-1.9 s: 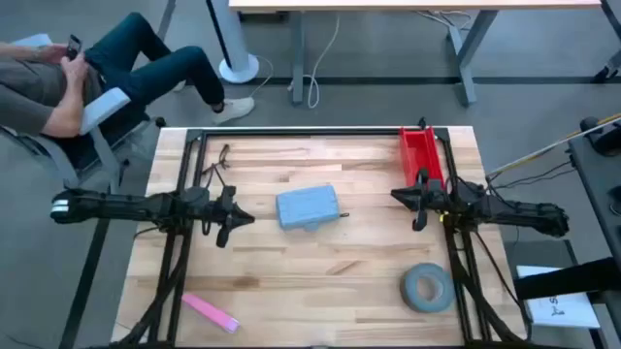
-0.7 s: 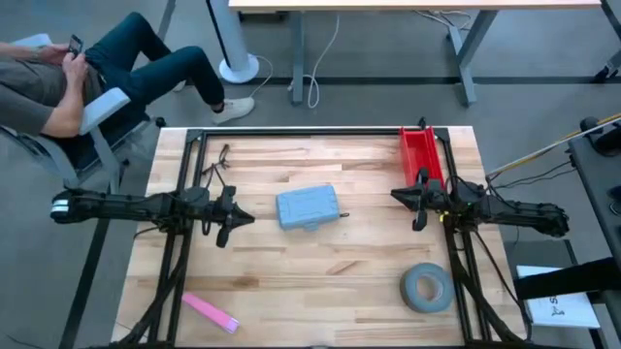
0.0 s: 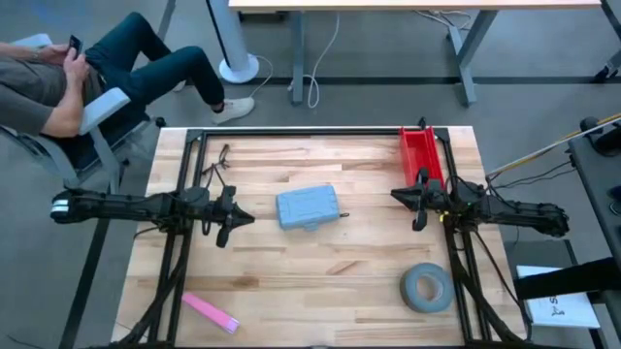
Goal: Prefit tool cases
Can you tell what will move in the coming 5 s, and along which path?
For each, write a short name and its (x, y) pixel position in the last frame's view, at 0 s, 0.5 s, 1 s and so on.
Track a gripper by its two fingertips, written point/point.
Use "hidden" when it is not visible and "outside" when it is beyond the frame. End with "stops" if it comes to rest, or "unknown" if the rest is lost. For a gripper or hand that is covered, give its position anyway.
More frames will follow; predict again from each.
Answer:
robot's left gripper: (254, 220)/(254, 222) (254, 220)/(254, 222) (254, 220)/(254, 222) (254, 220)/(254, 222) (254, 220)/(254, 222) (256, 214)/(256, 216) (258, 208)/(258, 210) (258, 205)/(258, 207) (256, 201)/(256, 203) (252, 198)/(252, 200) (251, 192)/(252, 195)
robot's right gripper: (390, 194)/(390, 193) (390, 194)/(390, 193) (390, 194)/(390, 193) (392, 191)/(392, 190) (395, 184)/(395, 183) (373, 186)/(374, 185) (350, 194)/(350, 193) (334, 219)/(334, 217) (311, 233)/(311, 232) (310, 239)/(309, 235) (314, 241)/(313, 230)

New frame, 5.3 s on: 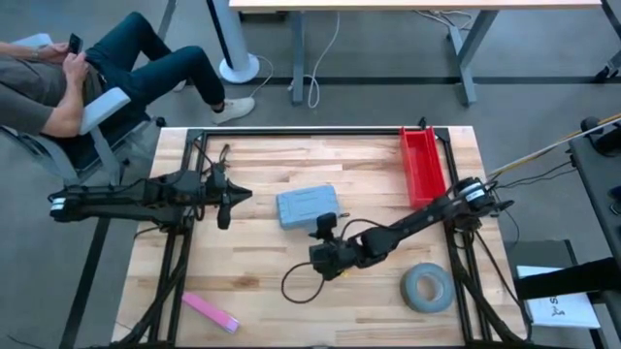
robot's left gripper: (252, 193)/(252, 195) (251, 192)/(252, 194) (251, 192)/(252, 195) (251, 192)/(252, 195) (252, 193)/(253, 196) (252, 193)/(253, 196) (252, 194)/(252, 196) (251, 196)/(252, 198) (263, 200)/(263, 202) (272, 195)/(272, 198) (273, 193)/(273, 195)
robot's right gripper: (310, 246)/(309, 235) (310, 244)/(310, 235) (309, 238)/(309, 231) (309, 234)/(309, 227) (309, 226)/(309, 219) (309, 225)/(309, 221) (308, 230)/(308, 227) (309, 237)/(310, 234) (324, 229)/(327, 222) (348, 225)/(351, 218) (343, 216)/(345, 209)

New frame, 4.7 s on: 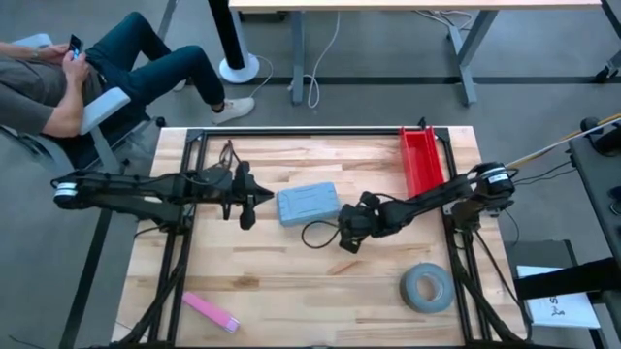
light blue tool case: (308, 205) (308, 205) (308, 205) (308, 205) (308, 205) (313, 212) (321, 224) (330, 236) (331, 234) (330, 230) (326, 221)
robot's left gripper: (273, 194)/(274, 197) (272, 193)/(273, 195) (271, 192)/(272, 195) (259, 183)/(260, 185) (250, 181)/(251, 184) (246, 181)/(247, 183) stops
robot's right gripper: (345, 222)/(348, 216) (343, 211)/(346, 203) (336, 192)/(340, 185) (315, 195)/(317, 188) (299, 203)/(300, 196) (295, 207)/(296, 200) (308, 227)/(308, 220) (332, 243)/(329, 237) (347, 236)/(347, 229) (357, 236)/(357, 230) (346, 211)/(346, 205)

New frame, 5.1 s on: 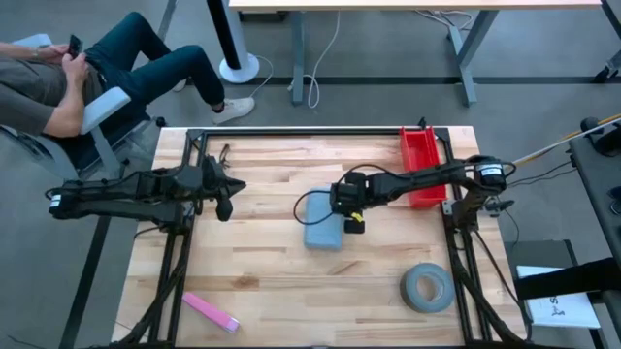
light blue tool case: (325, 219) (325, 219) (325, 219) (325, 219) (325, 219) (324, 219) (323, 220) (322, 220) (321, 219) (315, 218) (312, 218)
robot's left gripper: (245, 183)/(246, 186) (245, 184)/(246, 186) (245, 185)/(247, 190) (246, 186)/(248, 193) (246, 187)/(248, 193) (246, 188)/(248, 194) (246, 189)/(248, 195) (246, 188)/(248, 195) (246, 188)/(248, 195) (246, 189)/(248, 195) (247, 196)/(249, 202)
robot's right gripper: (344, 209)/(345, 203) (350, 227)/(349, 220) (346, 229)/(346, 215) (347, 230)/(347, 216) (344, 228)/(345, 214) (342, 229)/(344, 216) (343, 231)/(345, 218) (342, 227)/(344, 217) (341, 227)/(343, 217) (334, 224)/(336, 214) (328, 222)/(329, 211)

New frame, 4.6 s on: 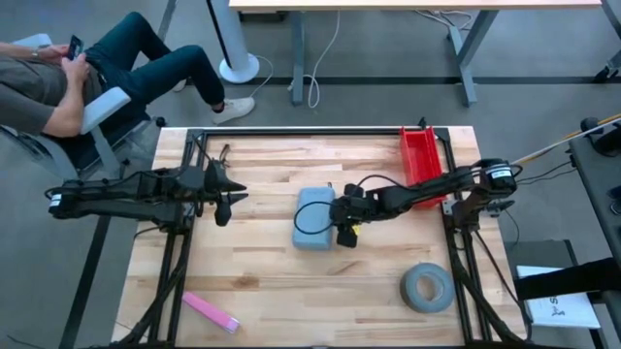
light blue tool case: (314, 218) (311, 218) (308, 217) (302, 215) (297, 214) (291, 214) (286, 214) (286, 214) (291, 213) stops
robot's left gripper: (246, 189)/(248, 195) (248, 199)/(249, 205) (257, 214)/(257, 220) (258, 218)/(258, 224) (258, 222)/(257, 228) (257, 223)/(257, 231) (257, 224)/(257, 231) (257, 218)/(259, 224) (268, 227)/(269, 234) (269, 227)/(271, 233) (265, 217)/(268, 224)
robot's right gripper: (333, 224)/(335, 213) (327, 222)/(329, 211) (322, 220)/(324, 209) (315, 218)/(317, 207) (308, 213)/(310, 201) (297, 209)/(299, 197) (308, 222)/(309, 211) (313, 225)/(315, 215) (316, 221)/(317, 211) (319, 219)/(318, 207) (316, 216)/(315, 202)

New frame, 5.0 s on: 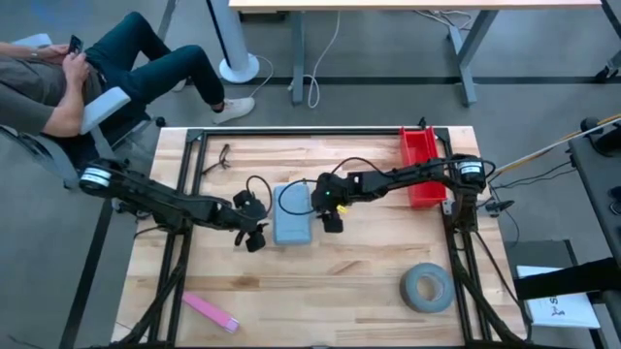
light blue tool case: (292, 214) (293, 215) (294, 215) (294, 215) (294, 215) (295, 216) (299, 218) (299, 217) (301, 216) (305, 217) (308, 218)
robot's left gripper: (265, 217)/(268, 224) (274, 221)/(276, 229) (275, 222)/(277, 229) (276, 222)/(277, 230) (275, 223)/(277, 231) (277, 224)/(279, 231) (280, 225)/(281, 232) (279, 225)/(281, 233) (281, 225)/(282, 233) (283, 224)/(285, 232) (286, 224)/(287, 233)
robot's right gripper: (316, 216)/(315, 202) (315, 218)/(314, 204) (314, 221)/(313, 208) (313, 218)/(312, 208) (311, 218)/(310, 208) (314, 218)/(313, 208) (318, 221)/(317, 211) (315, 220)/(314, 209) (311, 219)/(310, 208) (304, 221)/(303, 209) (301, 223)/(300, 208)

